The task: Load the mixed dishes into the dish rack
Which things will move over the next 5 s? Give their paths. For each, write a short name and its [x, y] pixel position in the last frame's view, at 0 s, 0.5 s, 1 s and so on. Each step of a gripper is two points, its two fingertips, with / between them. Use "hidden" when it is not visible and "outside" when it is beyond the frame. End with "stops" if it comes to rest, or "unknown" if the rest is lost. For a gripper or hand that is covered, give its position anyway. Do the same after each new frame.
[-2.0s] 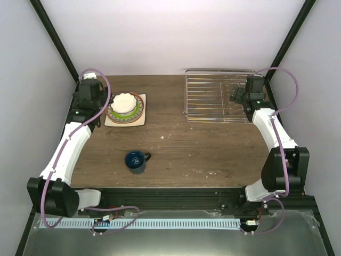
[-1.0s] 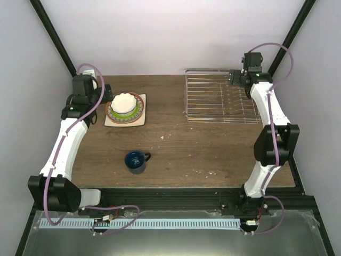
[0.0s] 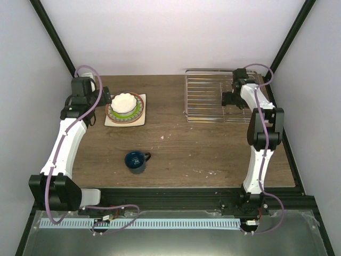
wire dish rack: [225, 96] [224, 97] [213, 102] [203, 108] [197, 113] [192, 118] stops
robot's left gripper: [85, 95]/[106, 91] [87, 97]/[108, 93] [89, 97]/[110, 93] [90, 98]/[110, 93] [91, 99]/[111, 95] [91, 100]/[111, 95] [90, 101]/[110, 96] [99, 107]/[117, 103] [106, 108]/[120, 105] [110, 108]/[120, 106] [115, 106]/[116, 106]
robot's right gripper: [226, 104]/[244, 105] [223, 113]/[241, 114] [213, 117]/[231, 118] [199, 124]/[217, 123] [194, 133]/[211, 129] [194, 135]/[212, 131] [194, 122]/[213, 119] [192, 102]/[213, 99] stops

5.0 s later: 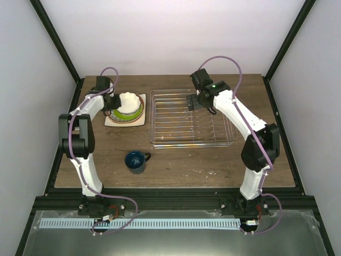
white scalloped bowl: [128, 102] [124, 107] [123, 92] [137, 100] [140, 98] [142, 98] [145, 98] [145, 99] [146, 102] [152, 102] [166, 95]
robot's left gripper: [115, 106]/[116, 105] [110, 109]/[111, 109] [110, 93]/[111, 93] [126, 100]/[127, 100] [129, 98]/[129, 97] [131, 99]/[132, 98] [135, 98]/[136, 98] [135, 99]/[136, 99] [130, 98]/[143, 95] [108, 97]/[124, 92] [98, 98]/[115, 92]
robot's right gripper: [192, 105]/[211, 101] [186, 103]/[205, 98] [163, 98]/[177, 93] [155, 98]/[163, 95] [153, 97]/[160, 96] [153, 100]/[158, 99] [153, 99]/[156, 99] [154, 101]/[156, 101] [153, 103]/[156, 103] [157, 103]/[162, 102] [169, 93]/[177, 89]

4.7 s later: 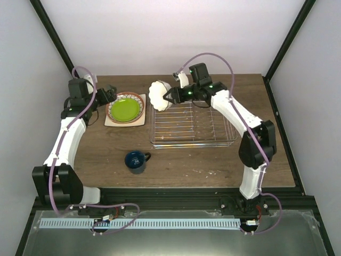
white scalloped bowl: [160, 95] [171, 94] [174, 99] [176, 104] [175, 107] [175, 109] stops
robot's left gripper: [99, 95]/[116, 89] [97, 99]/[115, 93] [97, 102]/[114, 95] [97, 102]/[114, 96] [96, 102]/[113, 96] [96, 102]/[113, 96] [96, 103]/[113, 96] [100, 112]/[116, 106] [106, 111]/[120, 106] [110, 111]/[124, 107] [111, 111]/[126, 109]
robot's right gripper: [163, 97]/[170, 95] [169, 100]/[177, 95] [172, 108]/[179, 102] [174, 107]/[181, 100] [172, 113]/[178, 106] [169, 118]/[180, 104] [166, 121]/[177, 107] [157, 108]/[172, 95] [155, 110]/[171, 97] stops

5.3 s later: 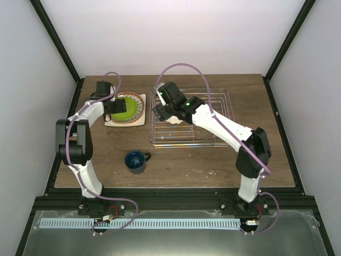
green plate: [124, 108] [123, 108] [123, 108] [126, 107] [130, 106] [133, 106] [133, 108] [131, 111] [127, 111] [126, 105] [126, 104]
robot's left gripper: [109, 109]/[125, 107] [107, 108]/[123, 106] [108, 111]/[124, 109] [111, 111]/[126, 109] [115, 111]/[130, 108] [122, 110]/[125, 109] [120, 111]/[120, 111] [117, 114]/[117, 114] [113, 114]/[113, 114] [111, 107]/[111, 107] [109, 103]/[109, 103]
robot's right gripper: [157, 110]/[173, 98] [157, 110]/[173, 98] [158, 109]/[173, 97] [157, 109]/[173, 97] [158, 110]/[173, 98] [158, 110]/[173, 98] [158, 111]/[172, 99] [153, 108]/[167, 96] [143, 106]/[157, 95] [145, 104]/[159, 98] [140, 107]/[153, 102]

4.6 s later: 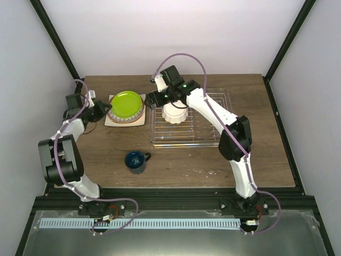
green plate: [126, 104] [126, 104] [126, 107] [128, 107] [138, 99] [170, 92] [198, 90] [203, 95] [203, 100] [202, 102] [202, 103]
robot's left gripper: [111, 106]/[111, 106] [110, 104]/[110, 104] [111, 108]/[111, 108] [112, 108]/[112, 108] [106, 109]/[116, 103] [89, 97]/[104, 89] [91, 99]/[105, 91] [91, 100]/[105, 92] [90, 101]/[105, 93] [89, 103]/[103, 95] [89, 105]/[103, 97]
robot's right gripper: [145, 104]/[159, 98] [139, 107]/[151, 103] [135, 111]/[144, 108] [136, 110]/[137, 110] [142, 105]/[143, 105] [176, 83]/[177, 82] [214, 88]/[214, 87] [212, 93]/[212, 92] [209, 94]/[209, 93] [208, 98]/[209, 94] [208, 101]/[209, 94]

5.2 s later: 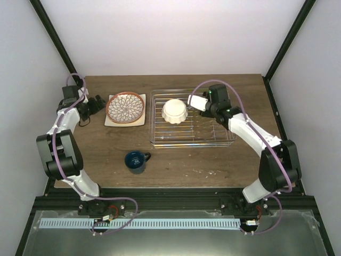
floral plate with orange rim: [125, 107] [125, 107] [126, 107] [128, 106] [121, 110] [120, 111] [122, 110] [126, 111] [128, 111] [131, 111] [136, 111]
robot's left gripper: [91, 111]/[105, 102] [96, 113]/[109, 104] [107, 110]/[113, 107] [110, 107]/[110, 107] [103, 113]/[103, 113] [103, 116]/[103, 116] [101, 110]/[101, 110] [105, 113]/[105, 113] [111, 114]/[111, 114] [113, 114]/[114, 114] [116, 115]/[117, 114]
robot's right gripper: [200, 107]/[203, 95] [185, 109]/[189, 99] [173, 100]/[178, 92] [173, 100]/[178, 93] [167, 100]/[173, 95] [154, 99]/[159, 95] [147, 102]/[152, 99] [144, 102]/[149, 99] [144, 104]/[148, 101] [143, 107]/[148, 105] [145, 107]/[146, 106]

